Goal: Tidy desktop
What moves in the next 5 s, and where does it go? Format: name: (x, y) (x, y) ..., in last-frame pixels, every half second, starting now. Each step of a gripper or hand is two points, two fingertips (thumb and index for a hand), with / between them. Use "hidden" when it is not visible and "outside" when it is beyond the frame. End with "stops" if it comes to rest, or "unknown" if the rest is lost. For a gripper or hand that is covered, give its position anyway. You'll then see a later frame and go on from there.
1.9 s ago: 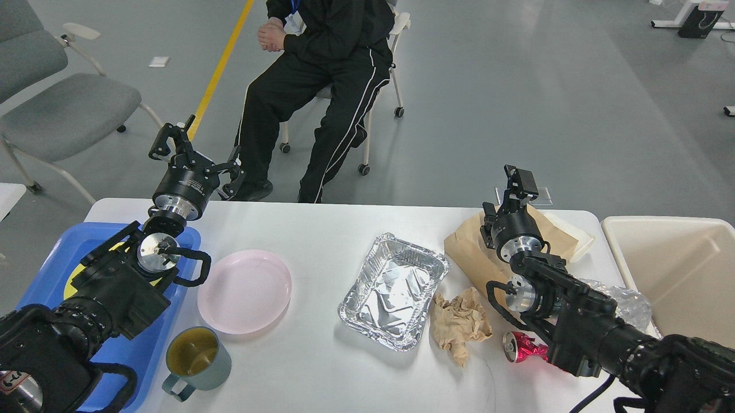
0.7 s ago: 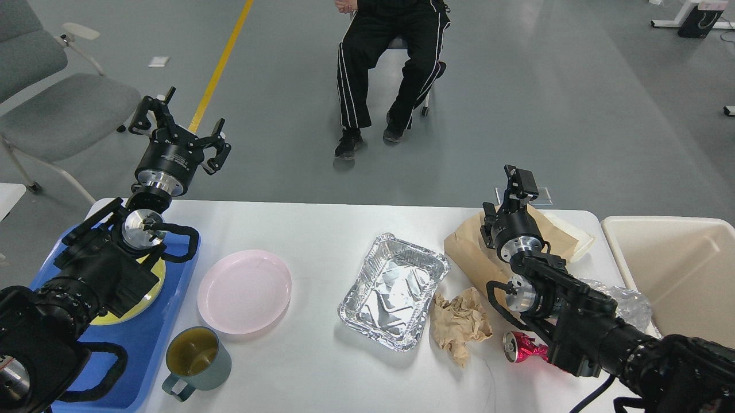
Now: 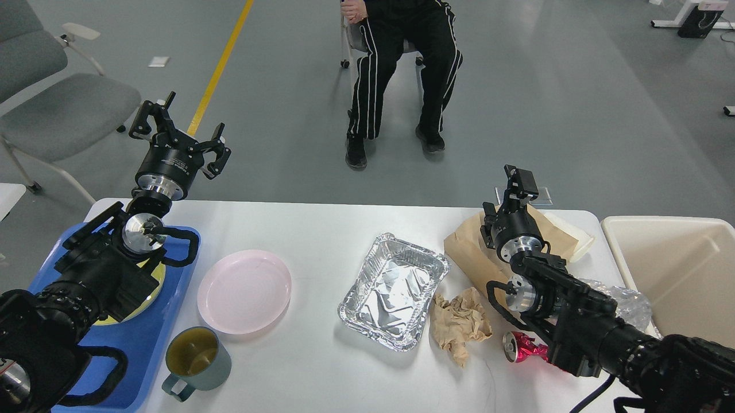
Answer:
hand on the left: (345, 3)/(346, 13) (371, 10)/(374, 24) (405, 22)/(415, 35) (439, 29)/(449, 40) (470, 32)/(478, 42) (514, 30)/(520, 41) (559, 26)/(563, 35) outside outside outside outside
robot's left gripper: (178, 97)/(221, 125) (170, 91)/(211, 123) (201, 130)/(188, 171) (146, 230)/(94, 248) (166, 236)/(112, 242) (242, 198)/(198, 208) (252, 218)/(204, 212) (247, 226)/(198, 217) (224, 279)/(172, 274) (198, 321)/(145, 318) (197, 340)/(156, 336)

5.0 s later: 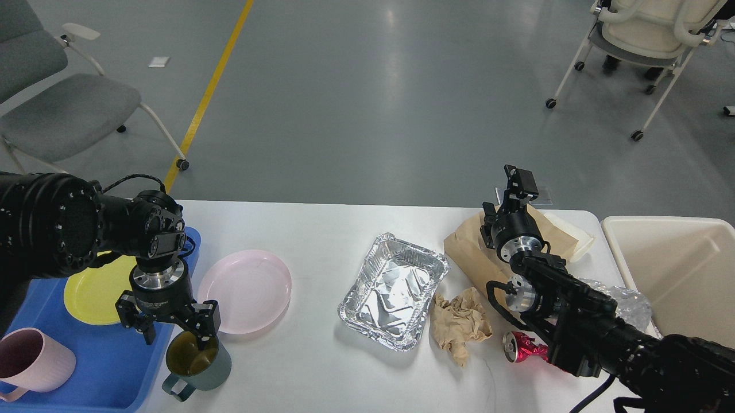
dark teal mug: (197, 361) (197, 365) (204, 356) (174, 346) (142, 336) (115, 336) (120, 341) (119, 347) stops
robot's left gripper: (196, 341)/(157, 337) (171, 358)/(169, 358) (182, 346)/(182, 346) (203, 257)/(203, 257) (131, 269)/(131, 269) (82, 338)/(82, 338) (92, 344)/(91, 344) (99, 342)/(75, 351) (108, 302)/(50, 321) (192, 205)/(137, 203) (202, 209)/(148, 203)

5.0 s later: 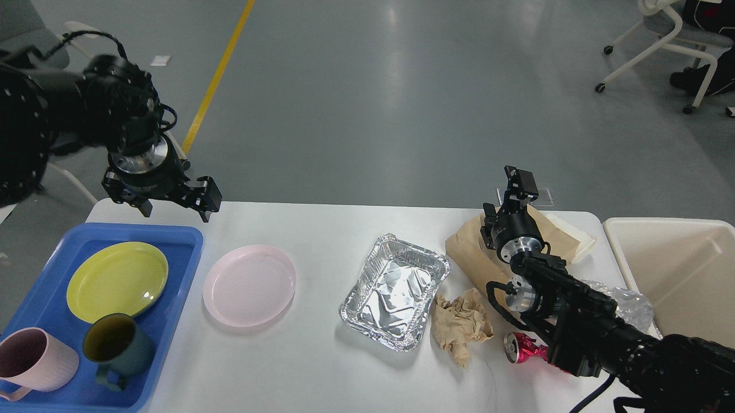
pink plate: (248, 286) (248, 286) (248, 286) (248, 286) (248, 286) (245, 291) (256, 321) (268, 277) (259, 178) (157, 203) (128, 237)
robot's left gripper: (202, 210)/(149, 204) (259, 246)/(215, 248) (244, 293)/(199, 300) (234, 303)/(196, 311) (239, 309)/(206, 317) (221, 319)/(212, 321) (211, 336)/(211, 336) (221, 272)/(221, 272) (206, 178)/(206, 178) (98, 219)/(98, 219) (60, 258)/(60, 258)

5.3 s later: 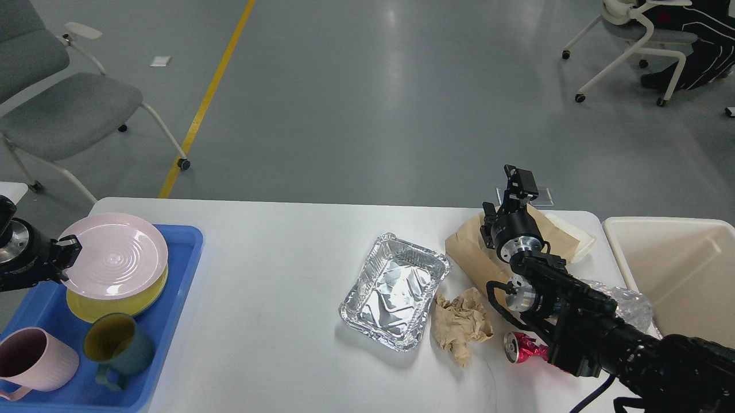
pink plate: (113, 256) (112, 264) (115, 277) stops
robot's left gripper: (60, 273)/(60, 273) (61, 281)/(55, 284) (68, 243)/(21, 269) (120, 201)/(87, 234) (151, 131)/(174, 172) (106, 107)/(155, 133) (129, 116)/(176, 140) (131, 127)/(178, 149) (154, 150)/(199, 171) (163, 167)/(206, 187) (163, 172)/(207, 192)

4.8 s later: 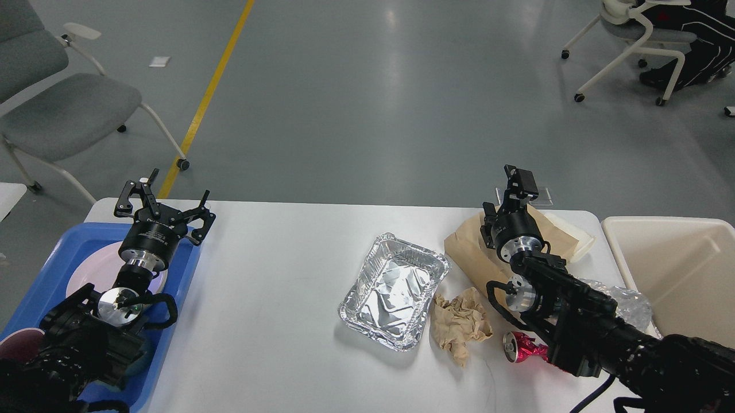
robot's right gripper: (510, 167)/(490, 201) (510, 167)/(490, 201) (508, 167)/(488, 201) (551, 115)/(527, 151) (571, 114)/(546, 150) (575, 102)/(549, 139) (516, 76)/(511, 116) (457, 200)/(496, 216) (452, 214)/(503, 211) (473, 214)/(524, 210) (541, 230)/(582, 252)

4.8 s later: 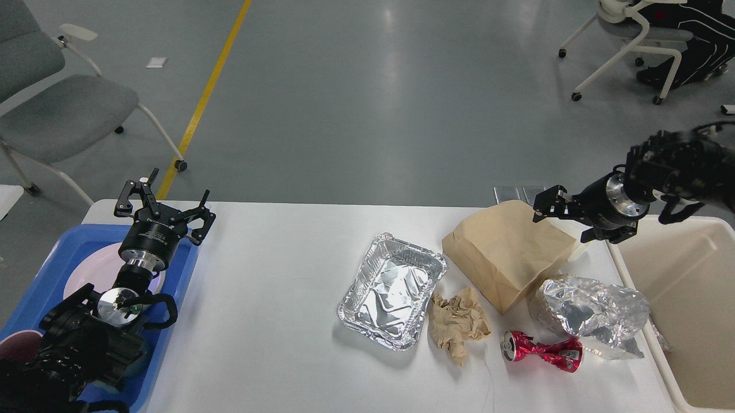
brown paper bag: (510, 255) (510, 255) (507, 257) (503, 256) (509, 211) (603, 80) (681, 187) (681, 286) (662, 330) (664, 341) (664, 341)
robot's right gripper: (532, 217)/(575, 235) (531, 243)/(568, 267) (536, 248)/(550, 257) (537, 251)/(537, 251) (543, 194)/(543, 194) (645, 49)/(645, 49) outside outside (695, 219)/(725, 257) (534, 178)/(574, 201) (482, 191)/(534, 207)

